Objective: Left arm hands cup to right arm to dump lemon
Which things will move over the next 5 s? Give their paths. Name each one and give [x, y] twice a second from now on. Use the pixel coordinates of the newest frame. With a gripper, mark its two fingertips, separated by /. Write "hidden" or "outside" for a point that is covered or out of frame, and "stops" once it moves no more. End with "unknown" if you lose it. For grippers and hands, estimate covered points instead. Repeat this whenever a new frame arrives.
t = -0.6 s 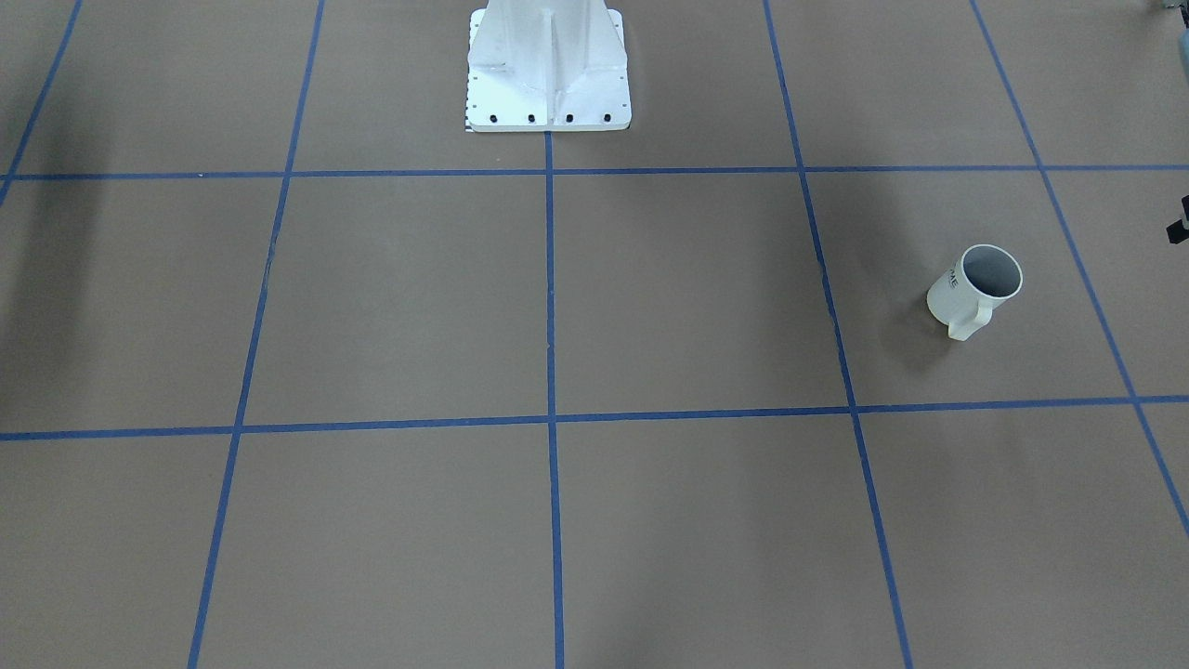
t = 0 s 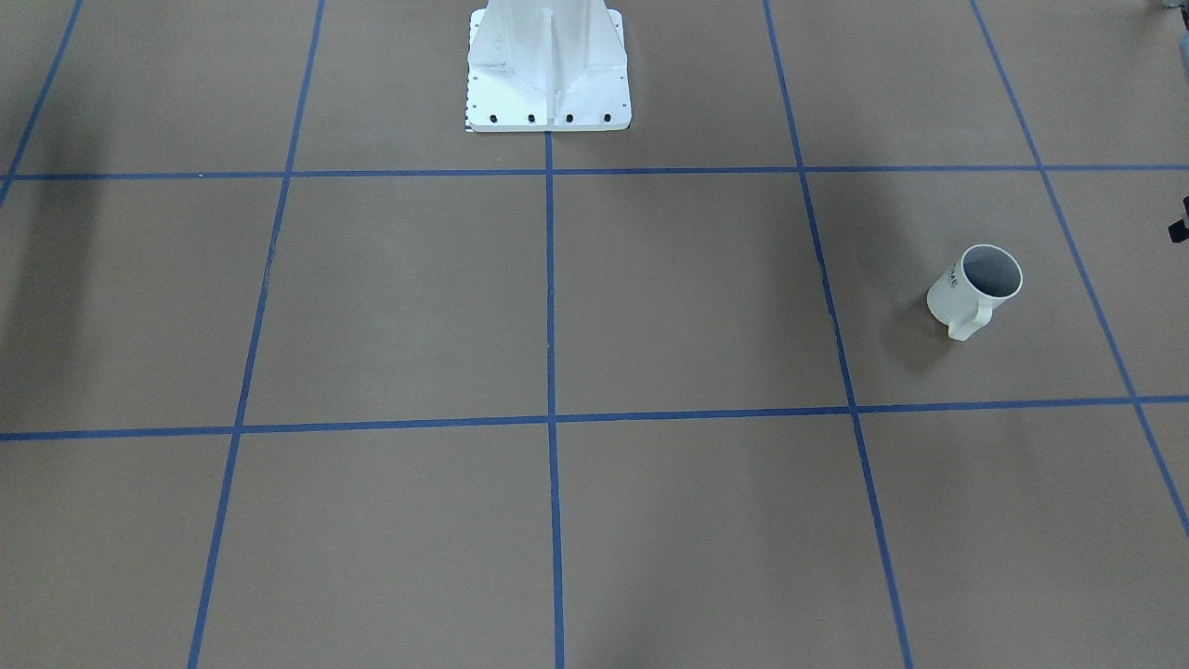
robot's left gripper: outside/[1173, 238] outside/[1178, 240] outside outside outside outside/[1172, 234] outside/[1172, 235] outside/[1187, 232] stops

